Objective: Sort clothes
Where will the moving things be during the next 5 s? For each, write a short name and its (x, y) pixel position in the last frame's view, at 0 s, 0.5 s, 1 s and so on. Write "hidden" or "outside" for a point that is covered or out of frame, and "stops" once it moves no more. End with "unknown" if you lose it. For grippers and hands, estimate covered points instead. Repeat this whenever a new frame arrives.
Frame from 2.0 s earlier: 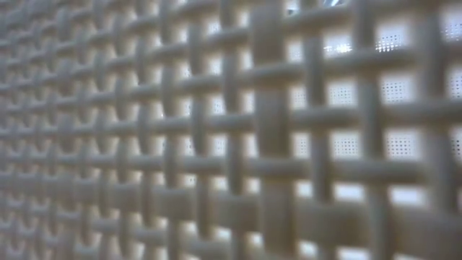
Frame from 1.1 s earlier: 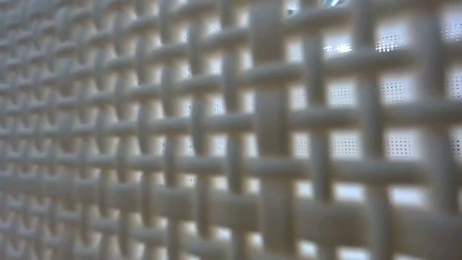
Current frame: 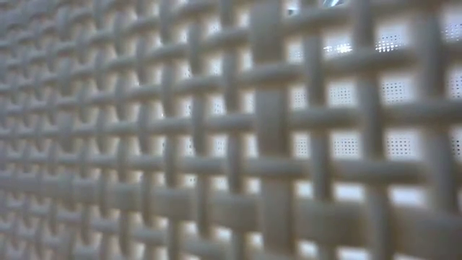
teal cloth: hidden hidden (296, 4) (305, 4) (310, 5) (323, 20) (331, 106) (332, 123) stops

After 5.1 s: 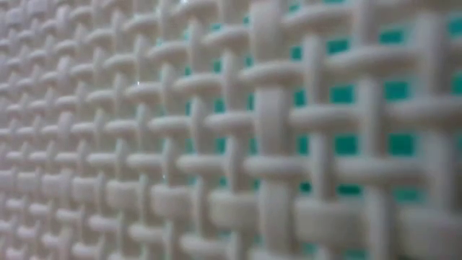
teal cloth: (332, 123) (332, 128) (332, 130) (333, 124) (339, 88) (348, 17) (323, 7) (294, 3) (298, 1) hidden hidden

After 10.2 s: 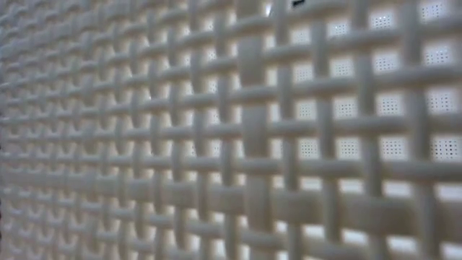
white woven plastic basket: (231, 130) (231, 130) (231, 130) (231, 130) (231, 130) (231, 130) (234, 130) (239, 130) (245, 130) stops

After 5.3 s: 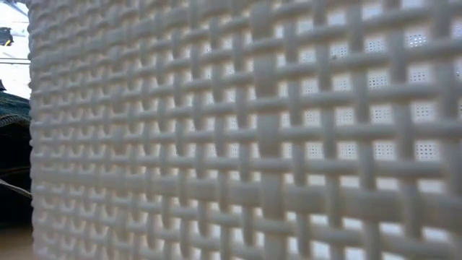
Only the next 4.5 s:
black cloth: hidden hidden hidden hidden (346, 12) (336, 41) (319, 89) (302, 137) stops

